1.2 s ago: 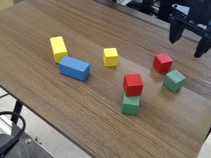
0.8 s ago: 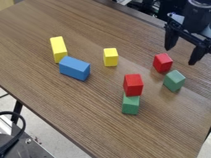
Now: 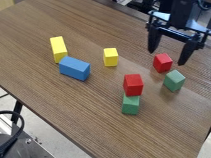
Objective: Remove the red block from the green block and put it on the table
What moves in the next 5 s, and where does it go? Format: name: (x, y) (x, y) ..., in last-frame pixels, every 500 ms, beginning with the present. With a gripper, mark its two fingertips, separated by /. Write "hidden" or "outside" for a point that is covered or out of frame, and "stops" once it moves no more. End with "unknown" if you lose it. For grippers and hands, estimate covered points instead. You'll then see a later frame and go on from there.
red cube: (133, 85) (133, 85) (133, 85) (133, 85) (133, 85) (134, 85) (135, 85) (137, 85) (148, 78) (162, 78) (156, 88)
black robot gripper: (151, 53)/(180, 65) (142, 59)/(174, 67) (140, 66)/(173, 71) (128, 72)/(160, 76) (119, 79)/(150, 81) (115, 85)/(145, 85) (120, 85)/(146, 85) (126, 85)/(147, 85) (138, 77)/(159, 80) (153, 76)/(173, 81) (147, 86)/(167, 90)

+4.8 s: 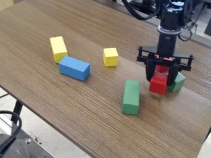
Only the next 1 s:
red cube: (159, 83) (152, 93) (148, 99)
long green block: (131, 97) (127, 97) (124, 97)
black robot gripper: (149, 81)/(169, 85) (140, 89)/(164, 94) (138, 80)/(167, 87)

